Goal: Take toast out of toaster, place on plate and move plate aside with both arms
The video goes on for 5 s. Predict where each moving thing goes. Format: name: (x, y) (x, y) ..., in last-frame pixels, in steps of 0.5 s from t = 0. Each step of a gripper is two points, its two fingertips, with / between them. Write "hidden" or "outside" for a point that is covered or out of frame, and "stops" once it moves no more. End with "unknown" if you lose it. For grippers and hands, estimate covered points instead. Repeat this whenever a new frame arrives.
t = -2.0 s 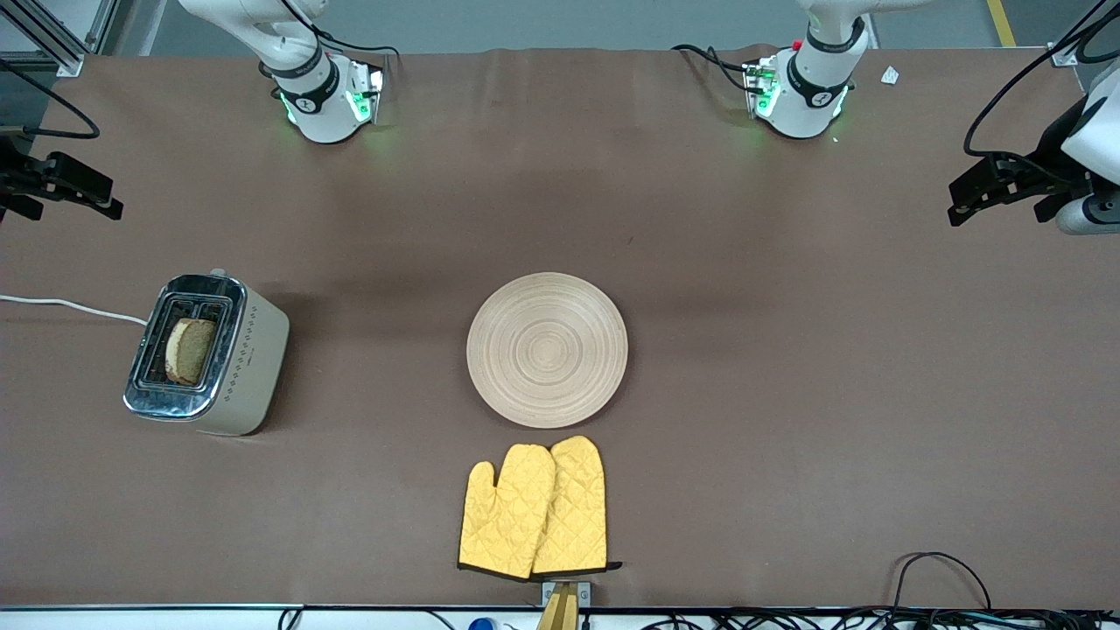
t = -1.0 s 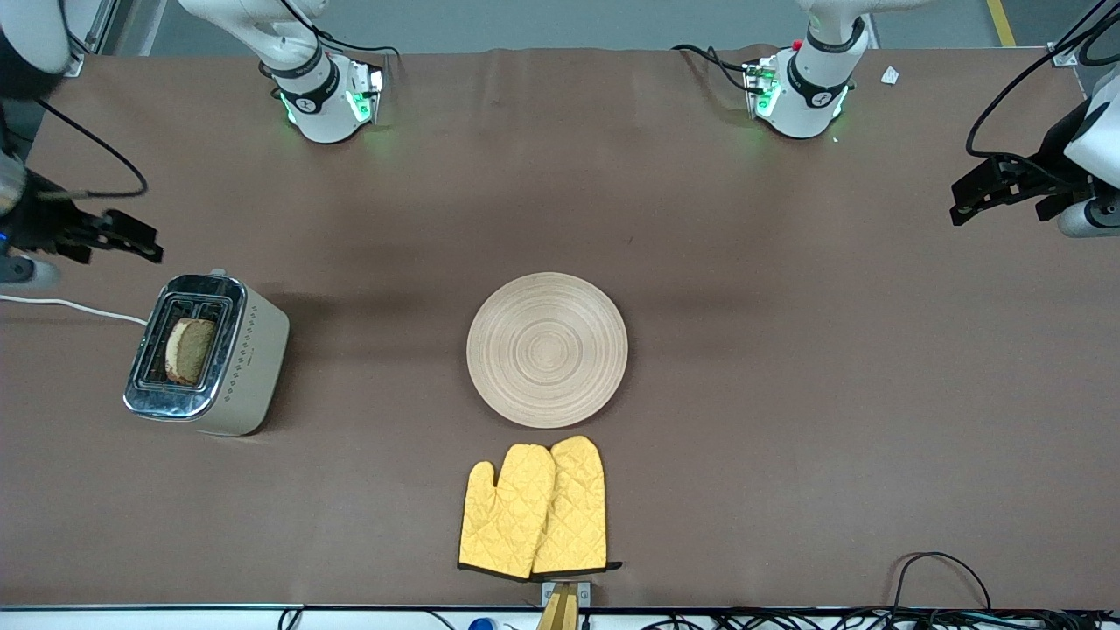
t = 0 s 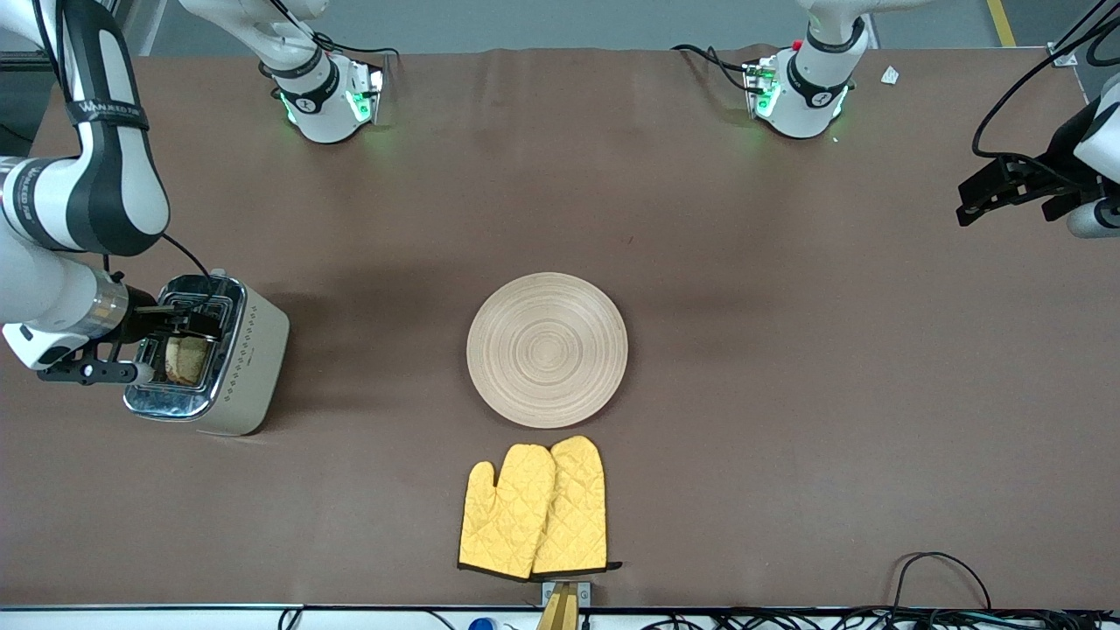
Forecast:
slice of toast: (196, 352) (196, 352) (196, 352) (196, 352) (201, 340) (210, 320) (249, 303) (403, 296) (489, 283) (514, 290) (527, 313)
robot's right gripper: (161, 334)/(216, 335) (156, 343)/(207, 346) (160, 346)/(199, 349) (171, 349)/(194, 350) (180, 350)/(184, 350) (147, 325)/(151, 325) (239, 280)/(244, 280) (402, 280)/(406, 280) (470, 280)/(473, 279) (496, 287)/(497, 286) (505, 314)/(506, 313)

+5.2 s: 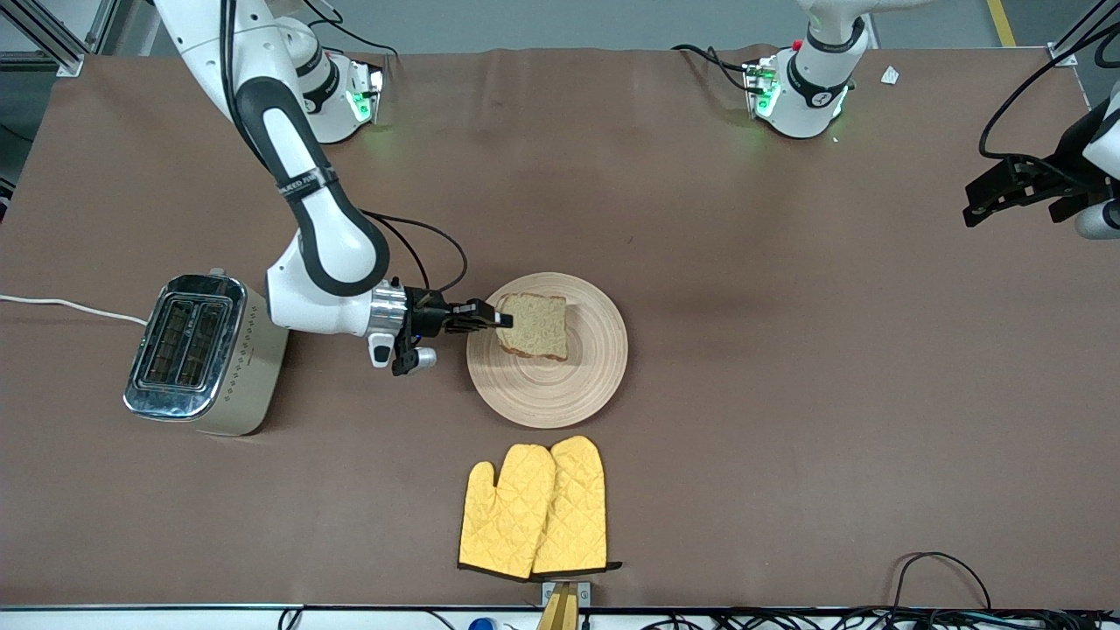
slice of toast: (532, 326) (535, 327) (530, 331) (530, 333) (528, 335) (525, 337) (523, 339) (523, 340) (523, 340) (519, 345) (539, 358)
robot's left gripper: (969, 220)/(1048, 216) (938, 247)/(1011, 247) (887, 283)/(949, 286) (782, 341)/(831, 345) (722, 342)/(759, 343) (695, 347)/(718, 352) (662, 352)/(677, 358) (616, 346)/(630, 352) (608, 342)/(617, 346) (606, 343)/(608, 344) (612, 353)/(615, 354)
robot's right gripper: (511, 323)/(513, 322) (516, 323)/(518, 323) (511, 327)/(513, 326) (508, 330)/(510, 329) (500, 334)/(513, 327) (494, 337)/(512, 326) (469, 343)/(483, 334) (457, 341)/(473, 329) (379, 337)/(400, 323) (251, 297)/(289, 282) (142, 268)/(196, 255)

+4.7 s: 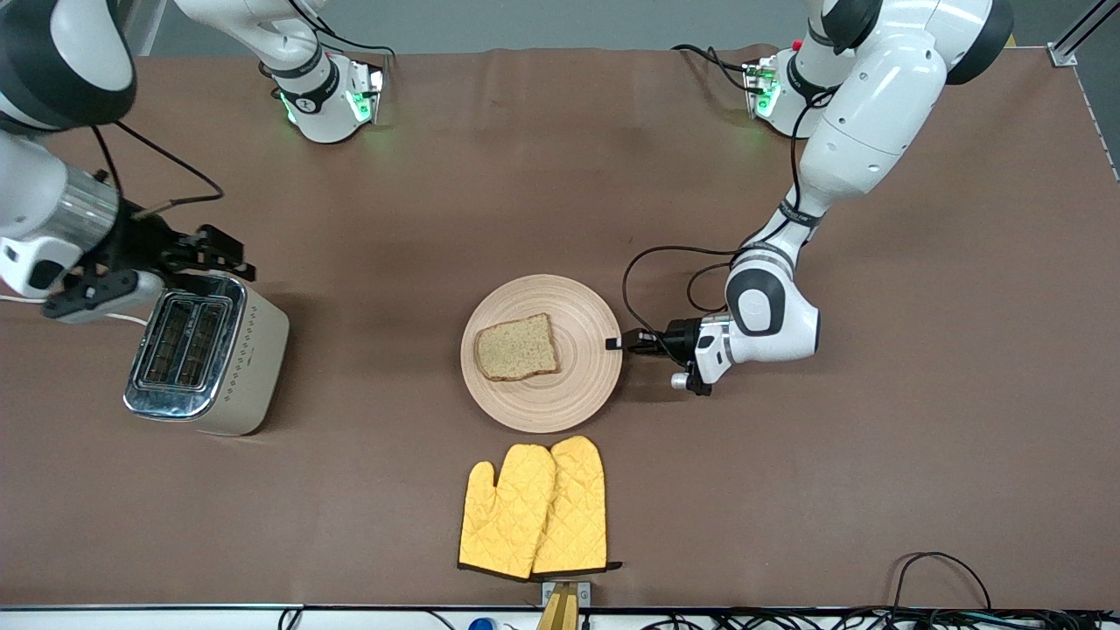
slice of toast: (516, 348) (550, 363) (635, 376) (723, 382) (754, 379) (773, 370) (800, 366) (804, 363) (802, 360) stops
round wooden plate: (541, 353) (577, 368) (664, 381) (754, 386) (786, 382) (804, 374) (830, 370) (833, 365) (831, 361) stops
robot's left gripper: (605, 345)/(607, 346) (627, 360)/(629, 361) (735, 373)/(736, 374) (834, 371)/(835, 372) (849, 365)/(850, 366) (867, 357)/(867, 358) (897, 349)/(897, 350) (893, 346)/(893, 348) (894, 343)/(894, 344) (884, 336)/(883, 338) (919, 345)/(917, 353)
robot's right gripper: (208, 290)/(251, 276) (106, 258)/(169, 246) (36, 213)/(108, 202) (30, 209)/(102, 210) outside/(69, 216) (1, 203)/(77, 208) (13, 203)/(91, 206) (16, 202)/(94, 206) (27, 203)/(106, 206) (14, 203)/(92, 206) (9, 205)/(88, 207)

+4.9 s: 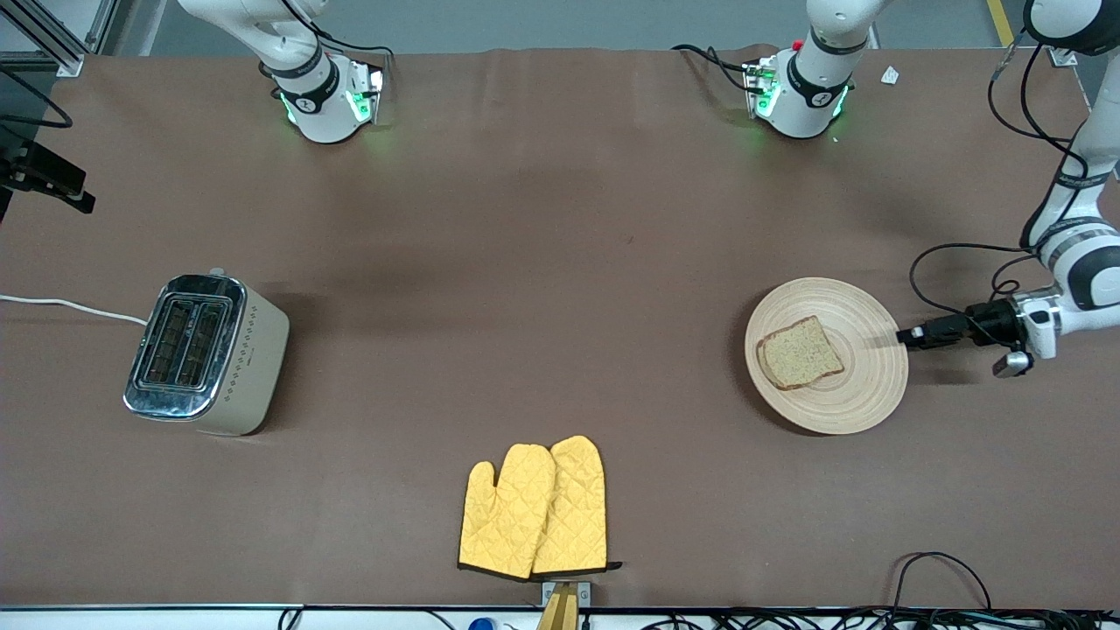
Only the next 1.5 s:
robot's left gripper: (899, 340)/(897, 347) (979, 345)/(986, 348) (954, 314)/(1001, 305) (929, 271)/(997, 262)

